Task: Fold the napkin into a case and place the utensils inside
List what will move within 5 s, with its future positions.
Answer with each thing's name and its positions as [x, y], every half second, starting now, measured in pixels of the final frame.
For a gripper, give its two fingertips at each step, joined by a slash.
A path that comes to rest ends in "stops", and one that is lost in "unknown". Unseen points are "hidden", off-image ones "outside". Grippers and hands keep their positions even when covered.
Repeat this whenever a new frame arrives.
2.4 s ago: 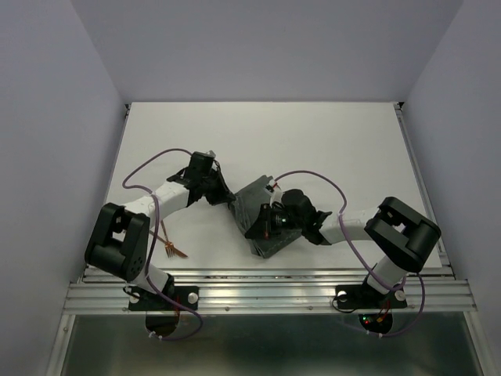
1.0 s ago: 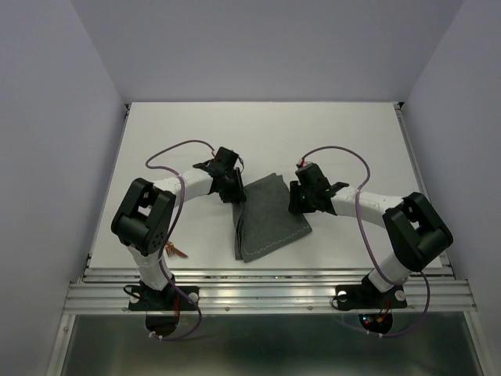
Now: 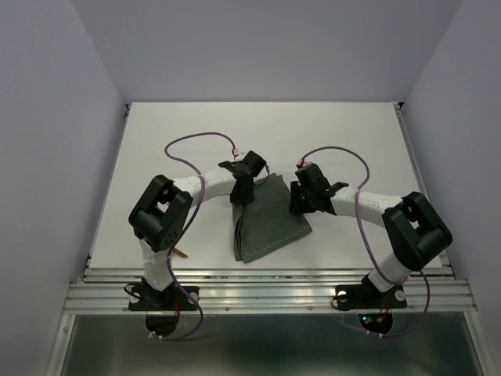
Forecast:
dark grey napkin: [268, 215] [268, 215] [269, 215] [268, 212] [268, 210] [268, 209] [268, 208] [269, 207] stops
robot's left gripper: [240, 202]/[247, 202] [243, 201]/[243, 201] [248, 198]/[248, 198] [247, 192]/[247, 192] [248, 187]/[248, 187] [249, 187]/[249, 187] [250, 184]/[250, 184] [252, 182]/[252, 182] [255, 180]/[255, 180] stops

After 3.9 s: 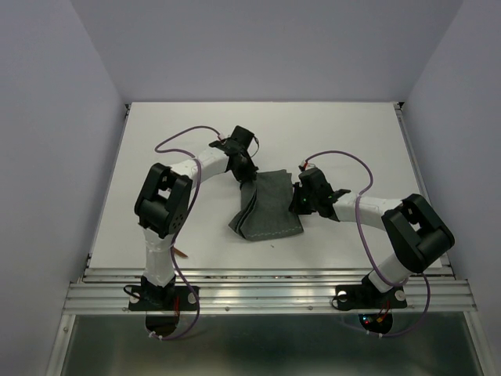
robot's right gripper: [289, 210]/[289, 210] [289, 210]/[289, 210] [289, 210]/[289, 210] [288, 210]/[289, 210] [273, 207]/[289, 208] [245, 204]/[264, 208] [242, 201]/[259, 206] [251, 206]/[258, 209] [257, 212]/[261, 212] [259, 216]/[268, 218] [255, 217]/[267, 220]

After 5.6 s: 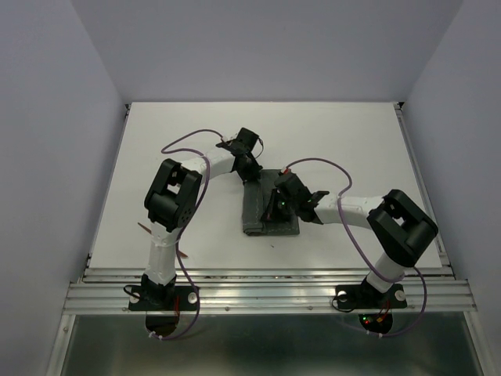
robot's right gripper: [261, 219]/[261, 219] [266, 213]/[266, 213] [265, 216]/[271, 217] [260, 214]/[267, 216] [259, 220]/[266, 222] [263, 221]/[263, 221] [268, 217]/[268, 217] [270, 221]/[270, 221] stops

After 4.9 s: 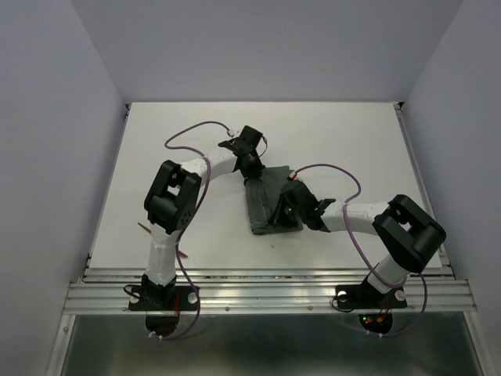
robot's left gripper: [260, 175]/[260, 175] [265, 175]/[265, 175] [266, 175]/[269, 174] [267, 173]/[274, 171] [271, 171]/[277, 169] [273, 177]/[278, 176] [272, 178]/[278, 177] [272, 178]/[277, 177] [267, 180]/[277, 179] [270, 178]/[274, 178] [273, 177]/[273, 177]

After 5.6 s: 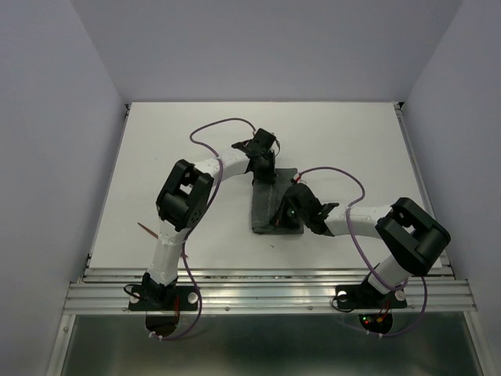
robot's left gripper: [275, 182]/[275, 182] [278, 182]/[278, 182] [278, 181]/[278, 181] [273, 181]/[281, 180] [265, 182]/[276, 182] [261, 187]/[271, 186] [265, 209]/[265, 209] [269, 214]/[269, 214] [267, 225]/[267, 225] [265, 221]/[265, 221] [268, 229]/[268, 229]
robot's right gripper: [271, 222]/[271, 222] [277, 220]/[283, 221] [275, 208]/[275, 208] [275, 211]/[275, 211] stops

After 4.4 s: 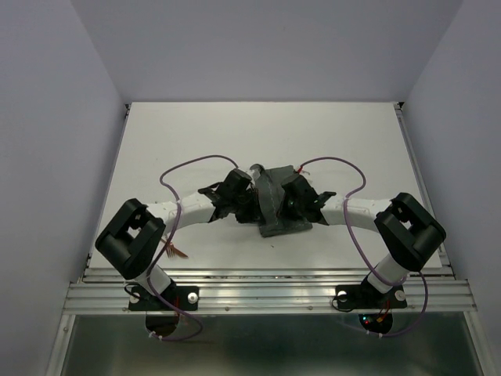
robot's left gripper: [265, 222]/[265, 222] [268, 229]/[268, 229] [256, 184]/[256, 184] [241, 185]/[241, 185] [250, 179]/[250, 179] [257, 177]/[257, 177] [257, 176]/[257, 176] [258, 174]/[258, 174] [259, 170]/[259, 170] [264, 168]/[264, 168] [270, 171]/[270, 171]

